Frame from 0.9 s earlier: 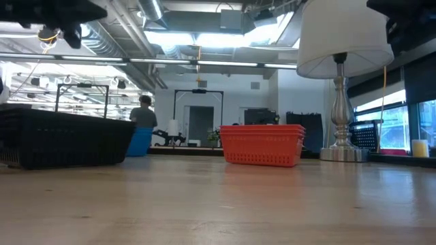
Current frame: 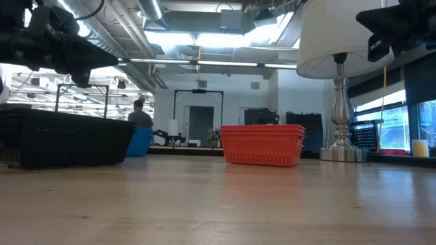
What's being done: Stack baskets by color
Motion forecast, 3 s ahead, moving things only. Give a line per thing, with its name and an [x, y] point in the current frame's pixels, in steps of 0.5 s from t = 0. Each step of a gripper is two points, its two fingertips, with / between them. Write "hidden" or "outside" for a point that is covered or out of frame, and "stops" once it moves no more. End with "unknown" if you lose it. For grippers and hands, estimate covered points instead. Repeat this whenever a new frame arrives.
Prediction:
robot's right gripper: [357, 15]/[357, 15] [364, 31]/[364, 31] [363, 41]/[363, 41] stops

